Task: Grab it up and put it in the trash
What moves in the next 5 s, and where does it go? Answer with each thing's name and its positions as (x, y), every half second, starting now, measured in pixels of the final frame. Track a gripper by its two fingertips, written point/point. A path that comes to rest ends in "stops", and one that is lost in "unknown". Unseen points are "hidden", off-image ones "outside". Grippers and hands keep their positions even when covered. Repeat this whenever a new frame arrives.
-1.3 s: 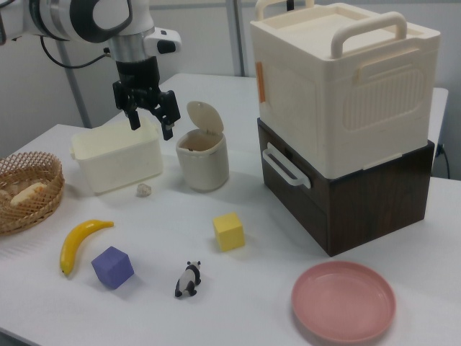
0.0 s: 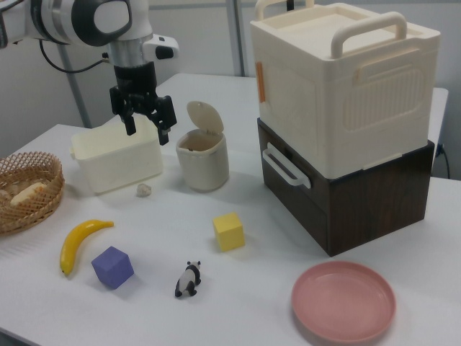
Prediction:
gripper: (164, 143)/(134, 135) (136, 137)/(105, 132) (126, 132)/(96, 128) (145, 154)/(117, 152) (154, 172)/(127, 172) (159, 191)/(134, 192) (159, 195)/(138, 196) (151, 191)/(131, 192) (150, 189)/(136, 189) (146, 188)/(136, 189) (151, 188)/(130, 190)

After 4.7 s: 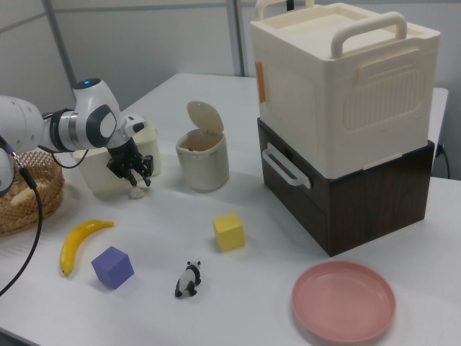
crumpled paper ball: (137, 192) (137, 192) (136, 192) (135, 191) (128, 154) (151, 132) hidden hidden hidden hidden hidden
gripper: (148, 185)/(137, 186) (151, 191)/(129, 193) (145, 193)/(136, 193) (140, 191)/(136, 191) (130, 155)/(126, 156) (153, 132)/(148, 131) (193, 115)/(189, 114) (204, 122)/(192, 119) (208, 119)/(185, 111) (185, 128)/(163, 119) (161, 130)/(134, 121)

